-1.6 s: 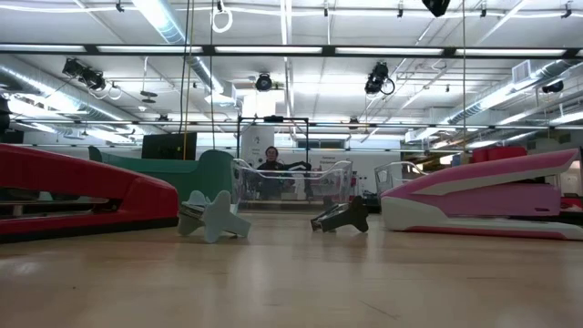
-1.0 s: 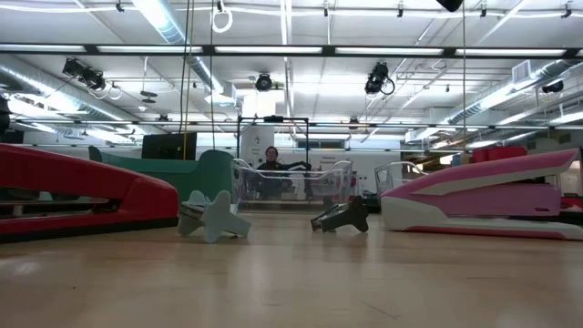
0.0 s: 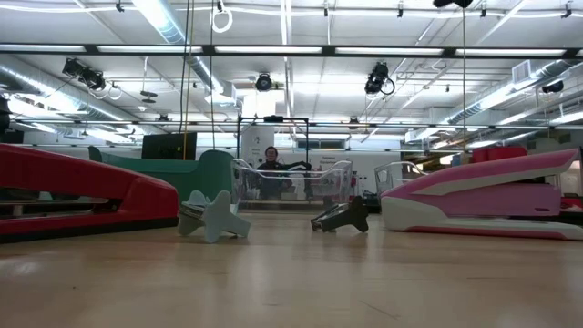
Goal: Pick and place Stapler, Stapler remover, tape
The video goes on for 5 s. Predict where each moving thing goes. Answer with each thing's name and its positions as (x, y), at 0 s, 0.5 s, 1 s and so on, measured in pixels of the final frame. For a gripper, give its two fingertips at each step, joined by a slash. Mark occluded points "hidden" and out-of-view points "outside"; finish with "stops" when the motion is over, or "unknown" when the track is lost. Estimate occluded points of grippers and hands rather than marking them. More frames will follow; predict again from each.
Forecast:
pink and white stapler: (483, 198) (483, 198) (483, 198) (483, 198) (483, 198) (483, 198) (483, 198) (455, 179) (410, 138) (347, 73) (330, 53)
robot's right gripper: outside/(438, 7) (458, 26)/(441, 47) (467, 62)/(452, 80) (467, 91)/(448, 109) (491, 156)/(471, 163) (510, 189)/(491, 191) (505, 189)/(497, 191) (503, 186)/(495, 188) (419, 122)/(418, 129) (360, 61)/(363, 71) (334, 38)/(338, 47)

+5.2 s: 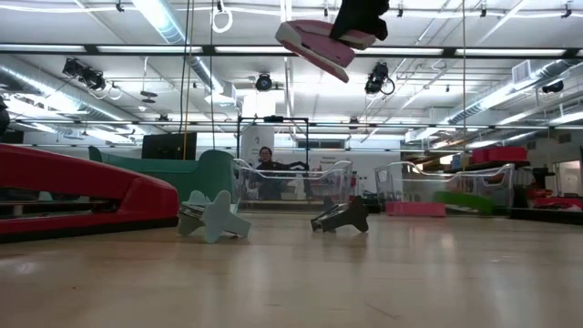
pink and white stapler: (323, 46) (326, 61) (319, 80) (311, 98) (306, 113) (302, 142) (301, 168) (303, 184) (303, 195) stops
robot's right gripper: (333, 41)/(337, 49) (336, 58)/(340, 62) (325, 58)/(329, 63) (318, 90)/(321, 93) (315, 110)/(318, 110) (312, 141)/(314, 141) (311, 167)/(312, 166) (311, 169)/(312, 168) (313, 170)/(316, 168) (309, 143)/(313, 142) (310, 107)/(312, 107)

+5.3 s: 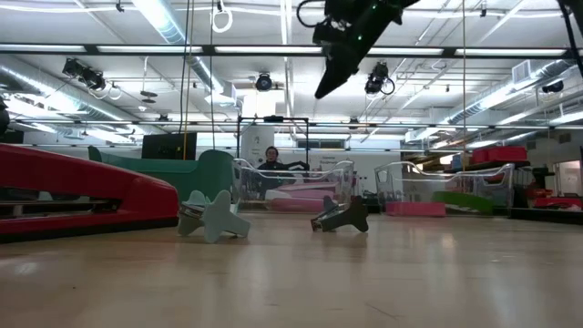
robot's right gripper: (317, 96)/(318, 97) (322, 47)/(323, 50) (322, 20)/(322, 20) outside outside outside outside outside outside outside outside

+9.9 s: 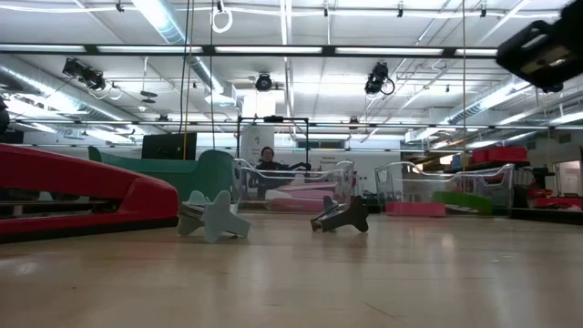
green tape roll: hidden (496, 13) (439, 3) (432, 2) (422, 6) (412, 9) (416, 36) (422, 60) (430, 84) (428, 115) (421, 143)
robot's right gripper: outside (456, 31)/(443, 45) outside/(413, 9) outside outside (407, 14)/(409, 19) (415, 45)/(419, 47) (433, 60)/(439, 60) (443, 79)/(449, 79) (440, 115)/(446, 115) (434, 141)/(440, 141)

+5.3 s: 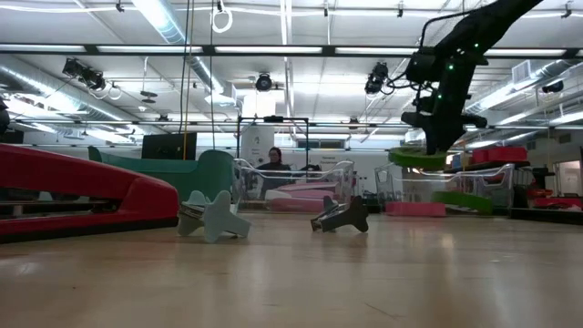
green tape roll: (417, 159) (415, 177) (418, 182) (422, 190) stops
robot's right gripper: (430, 157)/(437, 156) (428, 173)/(434, 173) (425, 173)/(437, 172) (418, 165)/(434, 165) (396, 126)/(408, 131) (385, 111)/(393, 118) (373, 87)/(375, 100) (366, 60)/(364, 78) (373, 37)/(365, 59) (384, 22)/(373, 44) (392, 27)/(379, 46)

